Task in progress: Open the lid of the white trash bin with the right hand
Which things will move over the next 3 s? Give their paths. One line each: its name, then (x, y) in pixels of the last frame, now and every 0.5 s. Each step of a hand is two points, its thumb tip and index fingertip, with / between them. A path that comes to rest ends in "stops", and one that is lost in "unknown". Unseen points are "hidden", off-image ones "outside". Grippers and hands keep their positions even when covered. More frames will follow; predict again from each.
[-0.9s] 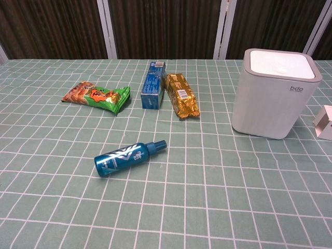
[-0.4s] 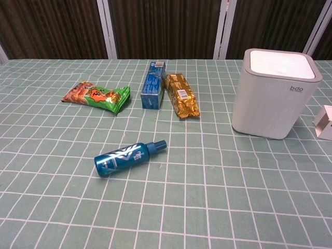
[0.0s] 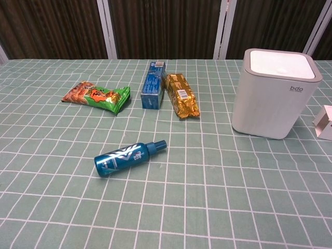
white trash bin lid: (281, 64) (281, 64) (281, 64) (280, 63) (280, 64) (284, 46) (283, 39)
right hand: outside outside (331, 90)/(297, 58) (315, 105)/(280, 68) (315, 108)/(280, 70) (327, 79)/(297, 37) outside

